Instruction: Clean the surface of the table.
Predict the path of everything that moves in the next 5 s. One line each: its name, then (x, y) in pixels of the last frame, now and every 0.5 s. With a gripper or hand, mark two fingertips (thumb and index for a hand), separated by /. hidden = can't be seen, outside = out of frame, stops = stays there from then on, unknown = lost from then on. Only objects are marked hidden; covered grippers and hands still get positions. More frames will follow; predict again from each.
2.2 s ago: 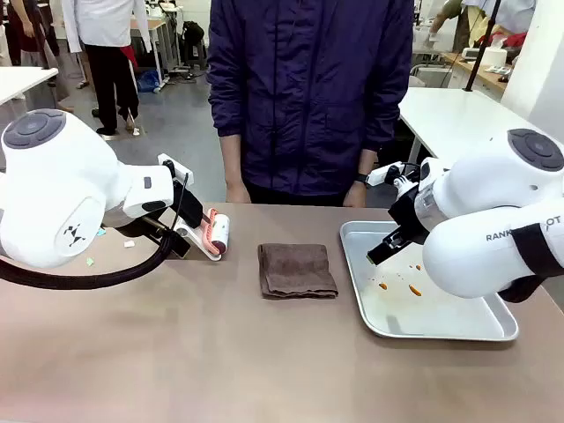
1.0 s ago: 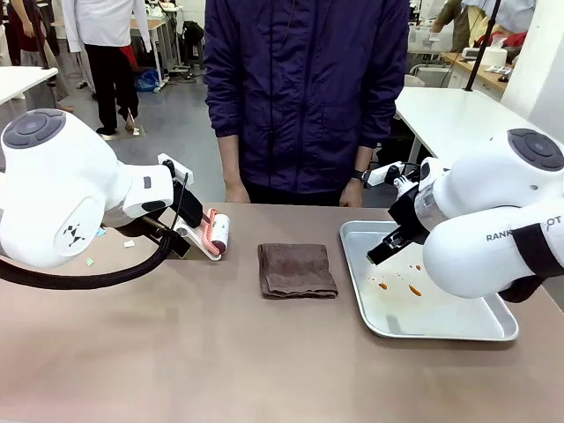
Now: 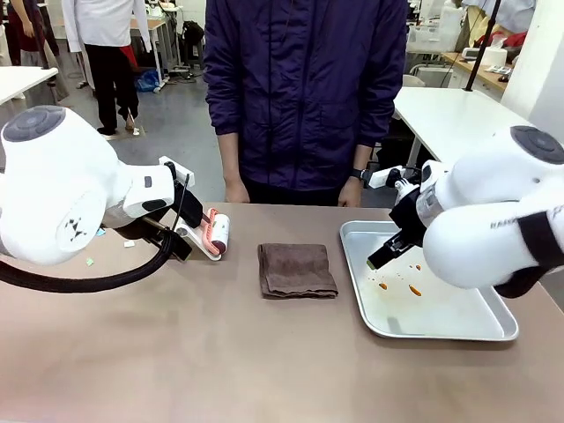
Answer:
robot's left gripper: (187, 259)/(157, 240) (159, 254)/(132, 254) (60, 203)/(60, 232) outside/(8, 275) outside/(3, 272) outside/(4, 275) outside/(3, 255) (74, 166)/(58, 202) (153, 178)/(121, 199) (165, 182)/(130, 197) (168, 180)/(133, 195)
robot's right gripper: (398, 245)/(370, 263) (436, 268)/(409, 261) (496, 284)/(485, 246) (543, 284)/(546, 240) (544, 280)/(549, 237) (542, 280)/(548, 237) (532, 262)/(532, 221) (441, 218)/(424, 183) (363, 236)/(331, 212) (347, 268)/(310, 261) (350, 266)/(313, 259)

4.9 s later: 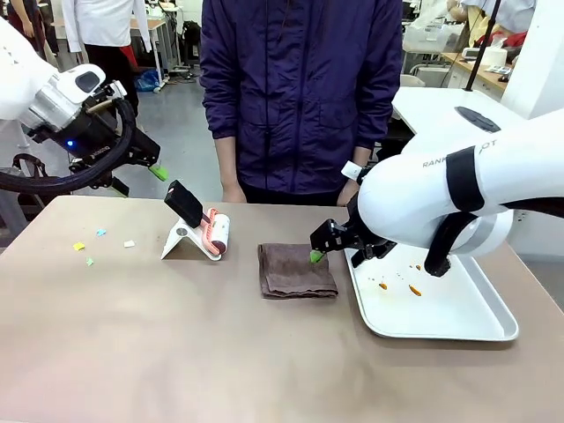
pink lint roller with black handle: (200, 219) (200, 219) (200, 219) (200, 219) (200, 219) (200, 219) (200, 219) (200, 219) (201, 220) (203, 212) (205, 202)
robot's left gripper: (168, 180)/(133, 194) (174, 180)/(139, 193) (192, 179)/(158, 196) (201, 188)/(168, 205) (198, 195)/(164, 213) (194, 197)/(162, 214) (193, 197)/(160, 214) (183, 206)/(174, 211) (186, 204)/(178, 208) (186, 201)/(179, 206) (190, 189)/(183, 194)
robot's right gripper: (351, 264)/(314, 257) (354, 266)/(316, 263) (337, 259)/(300, 259) (336, 265)/(300, 263) (338, 268)/(302, 266) (335, 269)/(298, 264) (335, 270)/(298, 266) (316, 273)/(313, 272) (313, 270)/(309, 270) (312, 270)/(309, 270) (309, 261)/(306, 260)

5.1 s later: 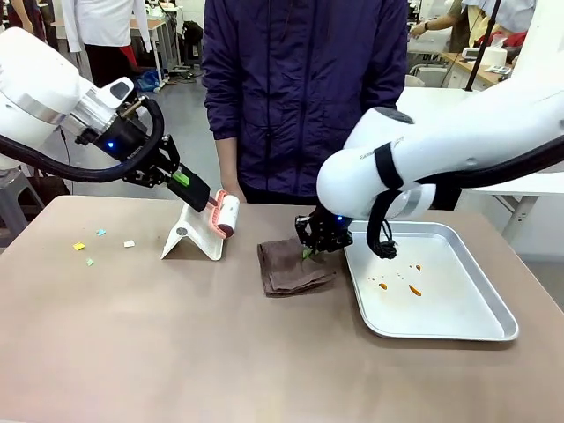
pink lint roller with black handle: (205, 200) (204, 187) (114, 197) (48, 228) (20, 234) (13, 224) (16, 229) stops
brown cloth: (294, 266) (294, 250) (357, 255) (438, 255) (488, 256) (501, 257) stops
hand on the left: (246, 211)/(241, 222) (247, 211)/(241, 222) (247, 211)/(241, 222) (247, 211)/(242, 222) (248, 211)/(242, 222) (248, 211)/(242, 222) (248, 211)/(242, 222) (255, 196)/(249, 205) (207, 184)/(181, 195) (170, 175)/(127, 186) (174, 176)/(129, 186)
robot's left gripper: (190, 185)/(184, 190) (181, 172)/(176, 178) (89, 177)/(89, 187) outside outside stops
robot's right gripper: (308, 256)/(306, 255) (297, 232)/(295, 230) (344, 243)/(343, 240) (455, 234)/(457, 230) (519, 239)/(521, 237) stops

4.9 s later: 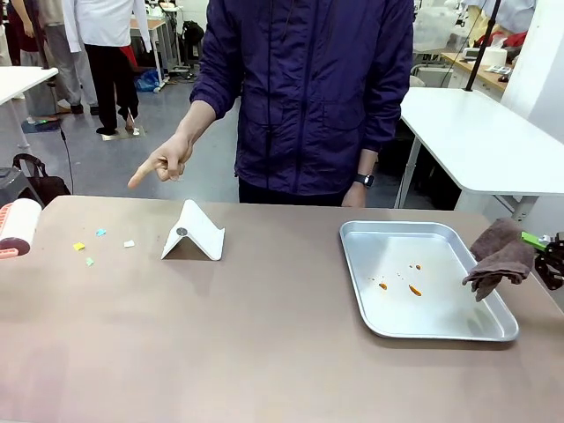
pink lint roller with black handle: (16, 229) (25, 234) (34, 238) (38, 239) (43, 240) (48, 241) (63, 236) (83, 230) (100, 226) (83, 214) (50, 229)
yellow paper scrap: (78, 246) (78, 246) (78, 246) hidden hidden hidden (93, 228) (113, 223) hidden hidden hidden
blue paper scrap: (100, 232) (100, 232) (100, 232) (100, 232) (100, 232) (100, 232) hidden hidden (129, 210) hidden hidden
hand on the left: (174, 175)/(129, 186) (174, 177)/(130, 188) (175, 178)/(131, 189) (174, 180)/(132, 192) (173, 182)/(134, 195) (172, 183)/(135, 197) (200, 195)/(182, 207) (209, 205)/(203, 217) (207, 206)/(203, 218) (211, 207)/(206, 219) (224, 208)/(218, 220)
hand on the right: (343, 211)/(348, 223) (343, 211)/(349, 223) (344, 211)/(349, 223) (340, 211)/(346, 223) (337, 211)/(343, 223) (334, 211)/(339, 223) (323, 211)/(328, 222) (323, 210)/(328, 221) (326, 210)/(331, 221) (324, 212)/(329, 223) (330, 213)/(335, 224)
robot's left gripper: outside outside outside outside outside (12, 238)/(7, 246) (35, 232)/(30, 241) (58, 227)/(53, 234) (78, 221)/(72, 229) (68, 214)/(63, 222) outside

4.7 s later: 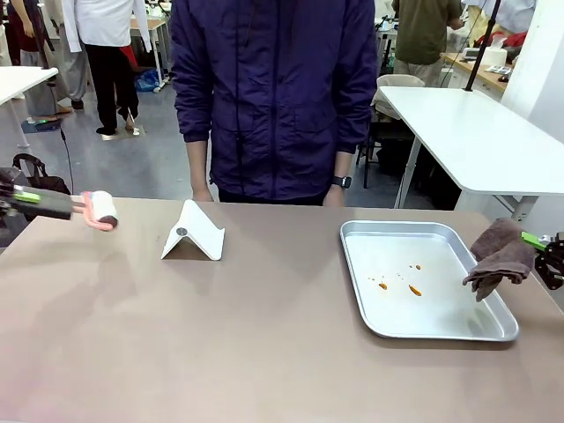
pink lint roller with black handle: (68, 206) (38, 245) (9, 284) stops
brown cloth: (501, 256) (501, 256) (501, 256) (501, 256) (501, 256) (500, 256) (483, 251) (457, 253) (437, 263) (421, 268) (405, 271)
hand on the left: (213, 208)/(207, 219) (232, 208)/(226, 220) (250, 209)/(244, 220) stops
hand on the right: (323, 212)/(328, 224) (334, 213)/(339, 224) (346, 214)/(351, 225) (341, 212)/(347, 224) (340, 211)/(345, 223) (340, 211)/(346, 223) (342, 211)/(347, 223) stops
robot's left gripper: (33, 199)/(30, 208) outside outside stops
robot's right gripper: (517, 240)/(519, 238) (517, 240)/(519, 238) (517, 240)/(519, 238) (517, 240)/(519, 238) (517, 240)/(519, 238) (517, 241)/(519, 238) (499, 234)/(500, 231) (462, 238)/(461, 236) (450, 255)/(449, 254) (422, 268)/(421, 267) (403, 272)/(401, 271)

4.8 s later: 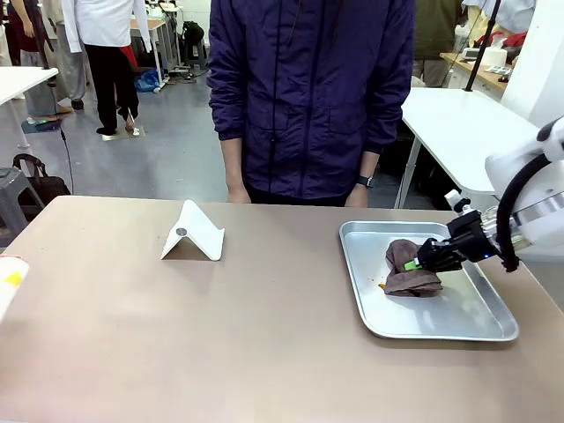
brown cloth: (412, 269) (396, 274) (380, 278) (384, 270) (388, 262) (406, 247) (444, 225) (500, 228) (544, 251) (548, 254) (540, 253)
robot's right gripper: (408, 272)/(406, 271) (395, 274)/(393, 273) (376, 280)/(374, 279) (367, 282)/(366, 281) (390, 261)/(389, 260) (410, 250)/(409, 248) (452, 200)/(454, 197) (520, 213)/(524, 211) outside outside outside

